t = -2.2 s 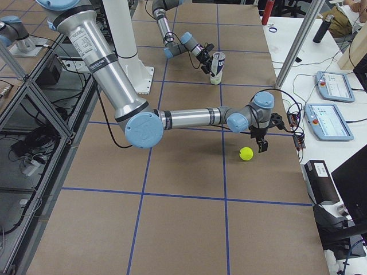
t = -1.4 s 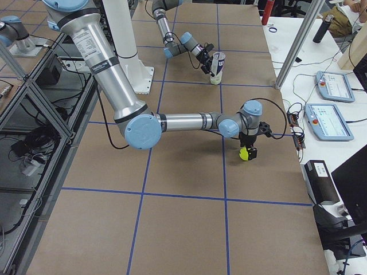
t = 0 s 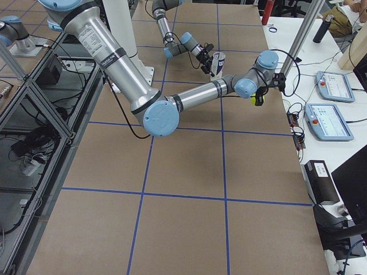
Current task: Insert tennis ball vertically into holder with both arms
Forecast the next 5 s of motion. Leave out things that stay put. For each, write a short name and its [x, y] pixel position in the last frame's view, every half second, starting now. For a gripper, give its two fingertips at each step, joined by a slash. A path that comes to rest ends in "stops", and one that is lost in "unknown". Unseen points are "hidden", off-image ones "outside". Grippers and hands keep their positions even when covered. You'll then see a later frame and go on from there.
yellow tennis ball: [256, 100] [243, 80] [229, 59] [221, 53] [219, 62] [216, 70] stops
robot's left gripper: [220, 69]/[214, 76] [220, 69]/[214, 76] [220, 70]/[214, 76] [220, 70]/[214, 77] [220, 70]/[214, 76] [220, 70]/[214, 76] [219, 70]/[213, 76] [218, 69]/[211, 75] [215, 65]/[209, 71] [210, 59]/[203, 64] [207, 48]/[199, 53]
robot's right gripper: [256, 96]/[257, 106] [245, 62]/[244, 72] [227, 45]/[225, 54] [221, 45]/[219, 54] [221, 43]/[218, 55] [220, 42]/[218, 55] [223, 40]/[219, 53] [227, 37]/[223, 51] [232, 35]/[228, 49] [239, 37]/[234, 52] [245, 59]/[241, 75]

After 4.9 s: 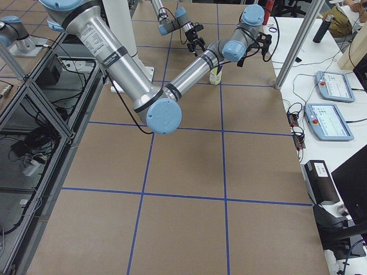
robot's left gripper: [205, 52]/[197, 56] [215, 39]/[209, 43] [224, 25]/[219, 31] [225, 12]/[220, 18] outside/[217, 4] outside stops
robot's right gripper: [244, 50]/[240, 66] [241, 85]/[239, 102] [239, 121]/[241, 138] [228, 155]/[234, 173] [216, 172]/[225, 191] [220, 175]/[228, 194] [207, 171]/[211, 192] [204, 172]/[207, 193] stops

